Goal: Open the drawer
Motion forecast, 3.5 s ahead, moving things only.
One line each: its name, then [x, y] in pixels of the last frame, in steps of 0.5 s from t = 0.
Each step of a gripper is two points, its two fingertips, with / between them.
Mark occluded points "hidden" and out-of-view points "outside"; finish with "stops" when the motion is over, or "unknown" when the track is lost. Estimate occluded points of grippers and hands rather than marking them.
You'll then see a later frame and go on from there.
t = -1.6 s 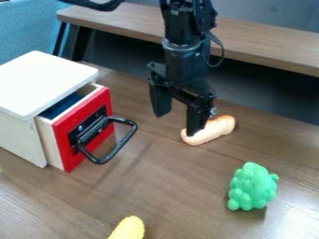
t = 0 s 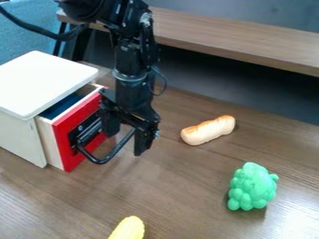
wooden drawer with red front: [58, 120] [58, 120] [58, 120] [67, 124] [88, 132] [96, 134] stops
black robot gripper: [112, 135]/[140, 154] [102, 147]/[130, 165] [105, 164]/[134, 182] [120, 169]/[146, 189] [145, 177]/[168, 199] [148, 179]/[171, 202] [145, 157]/[171, 182] [145, 130]/[172, 155]

